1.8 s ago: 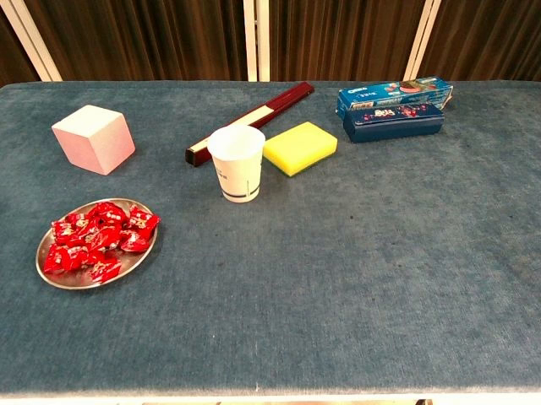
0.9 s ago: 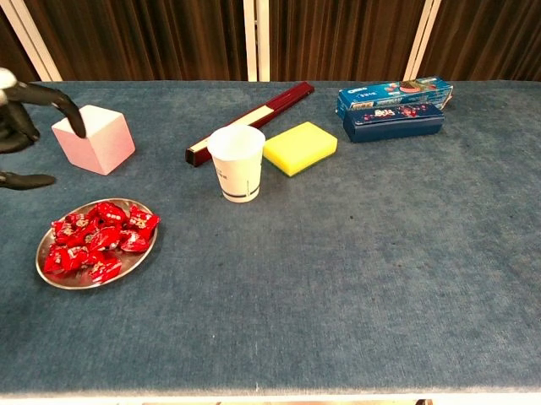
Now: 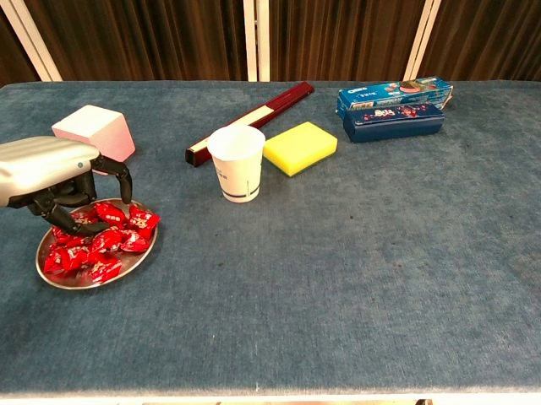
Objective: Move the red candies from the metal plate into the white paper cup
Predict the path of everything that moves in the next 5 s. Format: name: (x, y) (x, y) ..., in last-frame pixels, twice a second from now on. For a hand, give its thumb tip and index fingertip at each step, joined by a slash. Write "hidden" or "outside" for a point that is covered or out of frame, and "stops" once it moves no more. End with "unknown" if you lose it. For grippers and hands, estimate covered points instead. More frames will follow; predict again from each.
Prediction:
metal plate: (97, 244) (97, 244) (97, 244) (97, 244) (97, 244) (97, 244) (88, 246) (73, 252) (63, 259) stops
red candy: (110, 213) (112, 181) (169, 153) (221, 129) hidden hidden hidden hidden hidden hidden hidden
red candy: (143, 222) (143, 222) (143, 222) (143, 222) (143, 222) (143, 222) (135, 221) (118, 213) (106, 190) (157, 122) (221, 114)
red candy: (114, 231) (114, 231) (114, 231) (114, 231) (114, 231) (114, 230) (106, 232) (93, 238) (83, 244) stops
red candy: (107, 218) (108, 216) (108, 216) (108, 216) (108, 216) (108, 216) (101, 217) (88, 222) (77, 227) stops
red candy: (82, 222) (82, 220) (82, 220) (82, 220) (82, 220) (82, 220) (75, 222) (61, 226) (47, 231) stops
red candy: (64, 234) (64, 231) (64, 231) (64, 231) (64, 231) (64, 231) (58, 230) (43, 235) (27, 245) stops
red candy: (134, 241) (134, 241) (134, 241) (134, 241) (134, 241) (133, 243) (124, 248) (111, 253) (101, 256) stops
red candy: (83, 238) (84, 236) (84, 235) (84, 235) (84, 235) (82, 237) (73, 238) (60, 241) (51, 247) stops
red candy: (106, 241) (105, 241) (105, 240) (105, 240) (105, 240) (104, 245) (95, 250) (83, 254) (73, 260) stops
red candy: (105, 270) (105, 270) (105, 270) (105, 270) (105, 270) (105, 270) (96, 272) (84, 278) (75, 284) stops
red candy: (78, 257) (78, 257) (78, 257) (78, 257) (78, 257) (77, 257) (67, 257) (53, 263) (44, 272) stops
red candy: (56, 259) (56, 259) (56, 259) (56, 259) (56, 259) (56, 259) (45, 258) (29, 264) (19, 276) stops
robot hand: (107, 226)/(127, 202) (110, 189)/(120, 175) (166, 158)/(176, 146) (207, 131)/(218, 114) (129, 136)/(151, 92) (126, 213)/(145, 181) (136, 227)/(147, 207) (129, 209)/(132, 202) (124, 177)/(122, 177) (174, 106)/(172, 107) (237, 112)/(239, 102)

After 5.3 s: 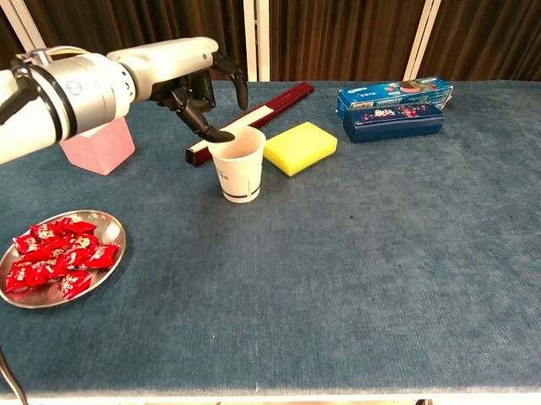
red candy: (83, 244) (83, 244) (81, 244) (75, 245) (62, 238) (85, 200) (188, 113) (228, 116) hidden hidden hidden
red candy: (51, 247) (51, 247) (52, 247) (56, 243) (61, 248) (70, 246) stops
red candy: (73, 260) (73, 260) (74, 264) (77, 273) stops
red candy: (75, 284) (75, 284) (71, 286) (62, 290) stops
robot hand: (232, 138)/(243, 108) (120, 156)/(134, 124) (83, 242)/(97, 211) (84, 256)/(94, 231) (84, 244)/(84, 236) (106, 201)/(106, 197) (204, 116)/(204, 112) (244, 119)/(241, 115) (236, 121)/(238, 89) (121, 171)/(133, 142) (80, 225)/(92, 201)

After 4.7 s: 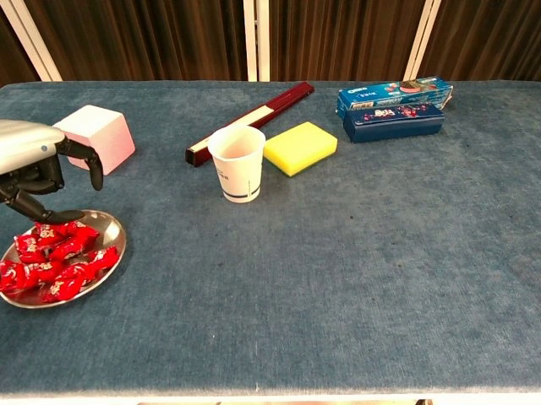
red candy: (81, 231) (81, 230) (80, 223) (109, 166) (195, 122) (236, 139) (242, 154) stops
red candy: (51, 233) (50, 232) (50, 236) (50, 239) (50, 238) (50, 238) (50, 238) (50, 238) (51, 236) (53, 236) (94, 163)
red candy: (71, 246) (68, 253) (68, 257) stops
robot hand: (83, 214)/(97, 188) (78, 232)/(89, 209) (76, 233)/(84, 215) (110, 173)/(113, 158) (196, 128)/(196, 114) (208, 126)/(218, 99) (110, 175)/(127, 139) (48, 232)/(65, 198) (46, 250)/(60, 219) (52, 246)/(54, 224) (94, 169)/(92, 152)

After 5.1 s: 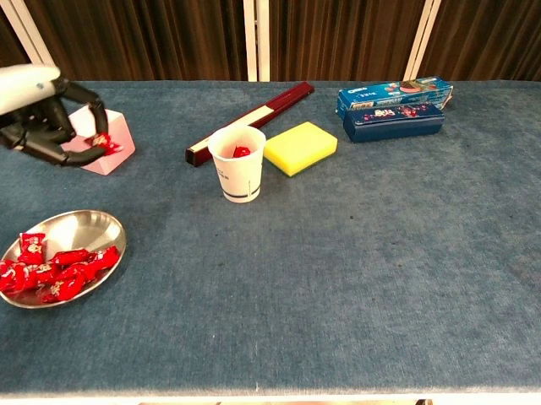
red candy: (104, 144) (218, 111) (226, 145) (227, 152) stops
red candy: (31, 248) (31, 248) (31, 248) (31, 248) (31, 248) (33, 248) (38, 246) (46, 230) (146, 128) (219, 123) hidden
robot hand: (104, 150)/(102, 133) (220, 115)/(217, 100) (204, 122)/(210, 93) (76, 187)/(89, 155) (20, 241)/(39, 208) (25, 256)/(45, 225) (31, 255)/(48, 230) (43, 237)/(50, 220) (146, 135)/(146, 118) (201, 130)/(207, 114) (122, 139)/(137, 108)

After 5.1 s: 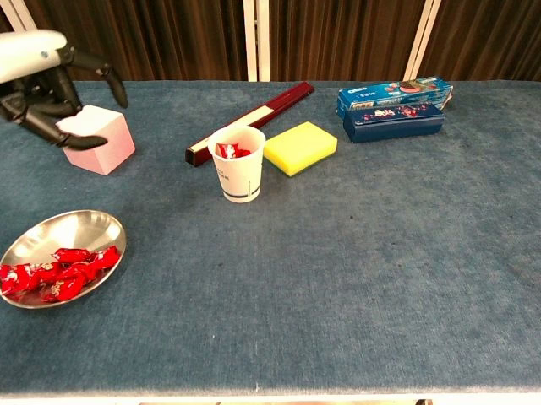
red candy: (103, 258) (103, 258) (103, 258) (101, 256) (100, 219) (181, 104) (233, 121) (242, 139) (246, 146) stops
red candy: (77, 273) (77, 273) (77, 272) (67, 262) (74, 263) stops
red candy: (62, 290) (62, 290) (62, 290) (48, 293) stops
red candy: (14, 278) (14, 278) (13, 278) (11, 271) stops
robot hand: (107, 141)/(123, 106) (97, 247)/(119, 212) (102, 270)/(118, 237) (93, 267)/(102, 245) (101, 225)/(95, 213) (182, 111)/(175, 97) (235, 127)/(229, 116) (160, 144)/(164, 127) (99, 205)/(108, 181) (70, 249)/(79, 223) (69, 252)/(73, 234)

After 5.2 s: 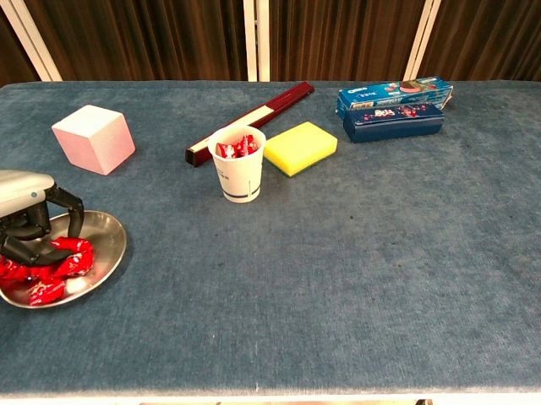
red candy: (72, 246) (118, 189) (200, 119) (225, 146) stops
red candy: (75, 265) (77, 265) (77, 265) (77, 265) (77, 265) (77, 265) (79, 264) (81, 249) (106, 177) (212, 110) (234, 133)
robot hand: (71, 252)/(73, 237) (121, 196)/(118, 181) (203, 122)/(197, 109) (218, 143)/(219, 118) (142, 165)/(146, 132) (101, 250)/(107, 216) (89, 272)/(91, 240) (81, 259)/(79, 238) (109, 185)/(101, 169) (215, 115)/(208, 101) (229, 134)/(228, 121)

